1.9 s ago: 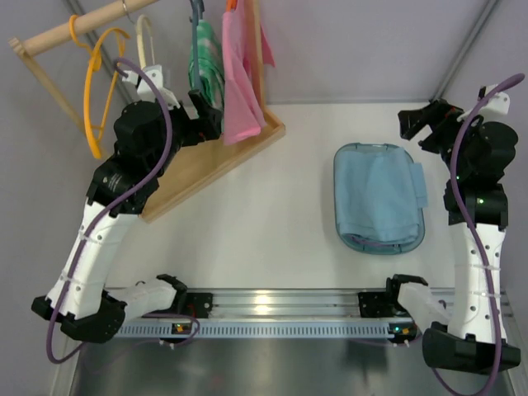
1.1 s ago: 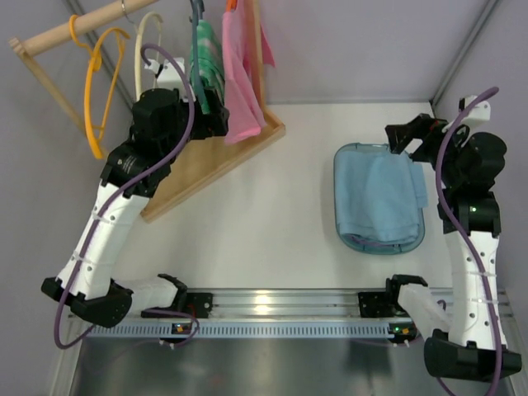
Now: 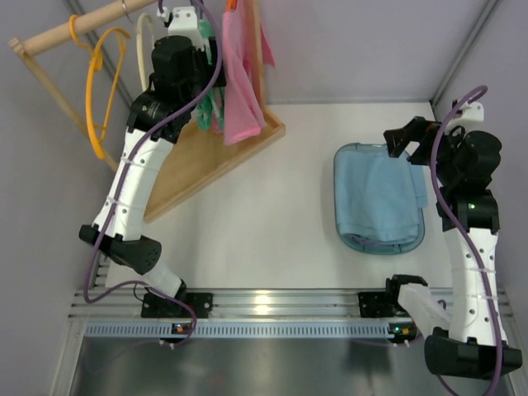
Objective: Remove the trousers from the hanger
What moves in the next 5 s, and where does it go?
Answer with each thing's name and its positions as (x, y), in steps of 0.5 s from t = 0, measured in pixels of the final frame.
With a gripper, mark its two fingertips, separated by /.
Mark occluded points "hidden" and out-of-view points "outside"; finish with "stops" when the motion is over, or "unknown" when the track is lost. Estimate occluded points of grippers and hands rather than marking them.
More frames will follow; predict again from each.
green tie-dye trousers: (209, 74) (206, 76) (207, 68) (208, 65) (207, 70) (207, 69) (206, 70) (204, 75) (201, 67) (199, 90) (194, 120)
blue-grey plastic hanger: (200, 45) (198, 45) (200, 41) (199, 40) (198, 42) (197, 42) (197, 43) (193, 44) (183, 35) (180, 53) (172, 80)
robot's left gripper: (186, 66)/(217, 64) (177, 61)/(206, 58) (189, 66)/(210, 66) (193, 65)/(204, 65) (186, 54)/(202, 54) (188, 52)/(199, 52) (191, 51)/(195, 51) (186, 50)/(190, 51) (175, 37)/(179, 38) (172, 58)/(175, 59) (156, 100)/(160, 100)
robot's right gripper: (386, 132)/(416, 134) (386, 129)/(417, 132) (387, 129)/(417, 132) (388, 128)/(417, 131) (389, 128)/(419, 133) (390, 128)/(419, 134) (390, 129)/(419, 134) (386, 134)/(414, 140) (380, 137)/(407, 142) (374, 132)/(400, 136) (314, 107)/(340, 94)

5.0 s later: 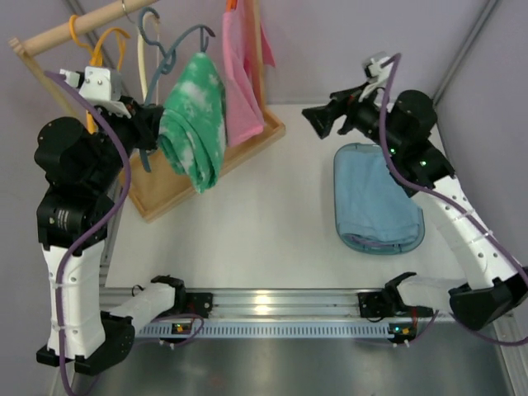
green tie-dye trousers: (193, 123) (197, 161) (211, 159) (259, 116) (274, 98) (283, 96) (295, 97) (297, 96) (298, 93) stops
blue-grey plastic hanger: (171, 82) (173, 126) (178, 116) (238, 67) (277, 56) (285, 55) (292, 56) (294, 55) (289, 51) stops
robot's left gripper: (157, 105)/(161, 105) (159, 155)/(163, 156) (153, 154)/(157, 156) (219, 80)/(222, 81) (286, 72)/(289, 73) (296, 69)/(299, 69) (291, 66)/(294, 66) (293, 66)/(296, 67) (286, 63)/(290, 64) stops
robot's right gripper: (305, 110)/(331, 95) (276, 95)/(307, 81) (305, 79)/(340, 75) (352, 80)/(391, 74) (297, 102)/(331, 87) (288, 114)/(322, 100) (279, 111)/(312, 98) (289, 117)/(313, 108) (280, 111)/(305, 100) (288, 106)/(305, 97) (301, 102)/(302, 101)

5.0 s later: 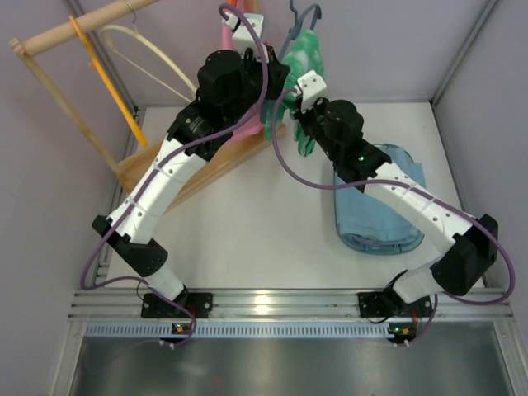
green tie-dye trousers: (297, 91) (299, 91) (297, 91) (300, 84) (309, 68) (334, 66) (418, 47) (433, 93) (441, 124) (442, 116) (456, 112)
blue-grey plastic hanger: (290, 53) (290, 51) (290, 53) (288, 50) (287, 51) (290, 70) (274, 94) (264, 100) (265, 101) stops
robot's left gripper: (283, 65)/(287, 66) (284, 63)/(287, 64) (283, 63)/(286, 64) (283, 62)/(286, 62) (278, 63)/(282, 63) (282, 84)/(285, 84) (271, 115)/(274, 114) (262, 109)/(265, 109) (265, 113)/(268, 113) stops
robot's right gripper: (301, 102)/(302, 101) (297, 105)/(316, 93) (293, 112)/(319, 93) (311, 98)/(311, 97) (334, 61)/(335, 61) (351, 39)/(352, 39) outside (457, 50)/(458, 50) (479, 74)/(479, 74) (469, 66)/(470, 66) (513, 56)/(514, 56)

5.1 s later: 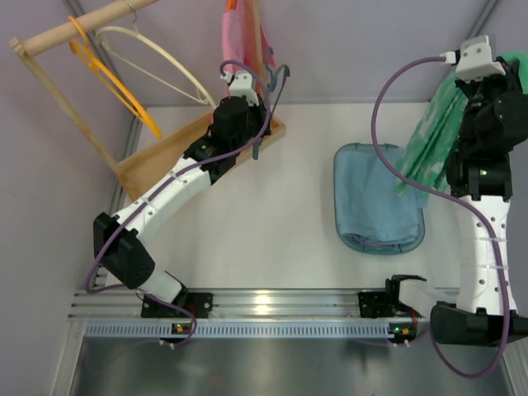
green tie-dye trousers: (459, 112) (454, 143) (425, 144) (387, 174) (369, 196) (365, 203) stops
robot's right gripper: (516, 58)/(517, 57) (493, 91)/(493, 91) (440, 95)/(440, 95) (403, 133)/(403, 133) (374, 165)/(374, 165) (362, 192)/(380, 176) (357, 182)/(391, 169) (367, 188)/(399, 196) (372, 203)/(401, 217) (375, 204)/(404, 216) (385, 194)/(415, 204)

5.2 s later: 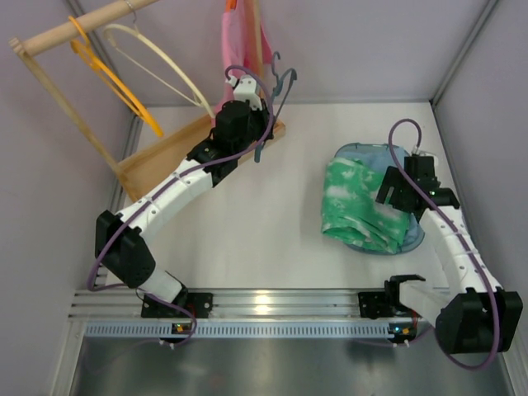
green tie-dye trousers: (363, 205) (364, 205) (373, 193) (382, 182) (384, 183) stops
blue-grey plastic hanger: (274, 104) (274, 104) (273, 104) (273, 104) (271, 103) (272, 103) (273, 104) (272, 88) (233, 62) (184, 67) (184, 69)
robot's left gripper: (272, 118)/(275, 118) (272, 118)/(275, 118) (272, 118)/(275, 118) (271, 118)/(274, 118) (268, 116)/(271, 116) (270, 117)/(273, 118) (270, 118)/(273, 118) (273, 106)/(276, 106) (224, 82)/(228, 83) (172, 94)/(176, 94) (201, 83)/(205, 82)
robot's right gripper: (383, 198)/(410, 207) (382, 200)/(410, 211) (395, 206)/(395, 206) (422, 149)/(422, 149) (413, 170)/(413, 170) (406, 142)/(440, 148) (359, 174)/(386, 175) (354, 180)/(379, 182) (358, 120)/(387, 124) (343, 112)/(370, 115) (343, 116)/(370, 118)

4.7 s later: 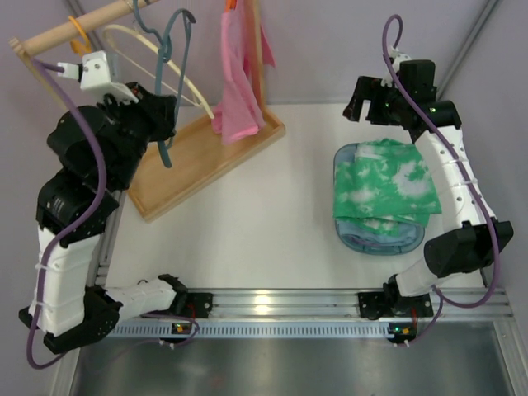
blue-grey plastic hanger: (171, 76) (196, 63) (195, 54) (180, 52) (176, 51) (184, 48) (169, 48) (176, 50) (190, 48) (186, 49) (184, 50)
cream hanger with metal hook: (158, 65) (158, 65) (158, 65) (158, 65) (152, 65) (147, 68) (141, 70) (143, 72) (152, 71) stops
robot's left gripper: (173, 97)/(177, 97) (201, 72)/(205, 70) (200, 54)/(203, 52) (190, 56)/(193, 54) (185, 70)/(197, 64) (166, 58)/(196, 46) (224, 19)/(253, 20) (321, 141)/(342, 140) (331, 176)/(349, 169) (338, 187)/(357, 181) (332, 179)/(354, 176)
robot's right gripper: (344, 112)/(371, 115) (343, 123)/(369, 126) (342, 125)/(368, 128) (339, 123)/(365, 126) (341, 127)/(368, 130) (372, 124)/(400, 134) (423, 149)/(451, 167) (417, 184)/(441, 203) (416, 186)/(435, 201) (418, 185)/(437, 200) (425, 180)/(444, 194)

